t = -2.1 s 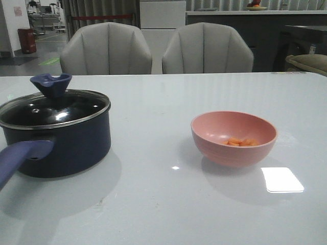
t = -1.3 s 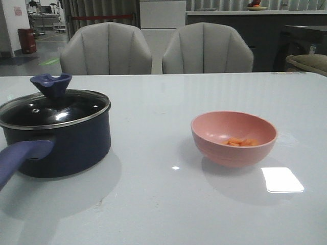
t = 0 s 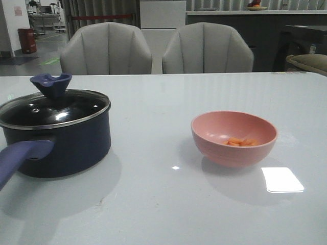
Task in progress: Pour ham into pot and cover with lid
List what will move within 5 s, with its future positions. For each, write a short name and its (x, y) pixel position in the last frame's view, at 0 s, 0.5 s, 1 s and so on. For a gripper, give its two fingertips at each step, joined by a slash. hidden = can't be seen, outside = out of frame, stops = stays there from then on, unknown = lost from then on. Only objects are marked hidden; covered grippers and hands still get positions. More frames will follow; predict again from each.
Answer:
glass lid with blue knob: (54, 106) (54, 106) (54, 106) (54, 106) (54, 106) (54, 106) (54, 105) (54, 102) (50, 84) hidden hidden
robot's left gripper: outside outside outside outside/(41, 65) (69, 96)/(108, 93) (73, 119)/(111, 118) (79, 125)/(109, 125) (81, 122)/(111, 121) (77, 105)/(108, 104) (12, 87)/(45, 90) outside

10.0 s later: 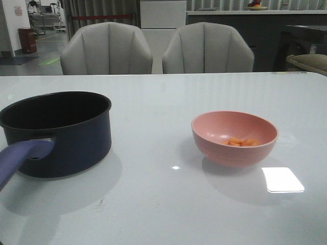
pink bowl: (235, 138) (235, 138) (235, 138) (237, 139) (213, 102) (132, 46) (73, 31) (59, 45) (57, 62) (87, 53) (121, 42)
orange ham slices: (241, 143) (241, 143) (241, 143) (241, 144) (216, 107) (135, 61) (80, 56) hidden hidden hidden hidden
robot's right gripper: outside outside (266, 89)/(295, 93) (266, 124)/(277, 126) (255, 103)/(265, 105) (151, 9)/(161, 11) outside outside (63, 1)/outside outside outside

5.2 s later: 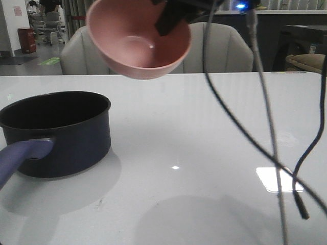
pink bowl: (138, 36) (216, 86) (237, 127) (237, 135) stops
robot's right gripper: outside (254, 54)/(264, 54) (253, 106)/(263, 106) (253, 69)/(274, 69) outside outside stops

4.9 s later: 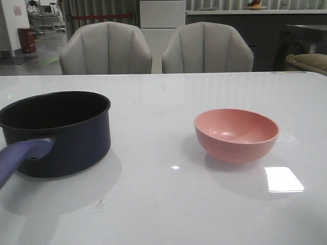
glass lid with blue knob: hidden hidden hidden hidden hidden (4, 71) (29, 80) (48, 90) (54, 98) (57, 102) (54, 103)
robot's left gripper: outside outside outside outside outside outside (52, 91)/(77, 89) (75, 105)/(100, 101) (80, 114)/(104, 112) (83, 120)/(109, 117) (80, 118)/(105, 118)

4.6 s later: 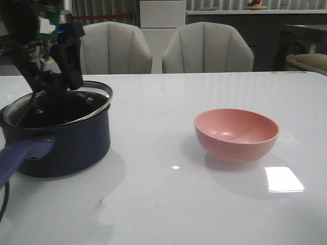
robot's left gripper: (83, 120)/(108, 117) (81, 118)/(106, 119) (79, 117)/(110, 120) (77, 95)/(108, 97) (41, 3)/(78, 1) outside outside stops

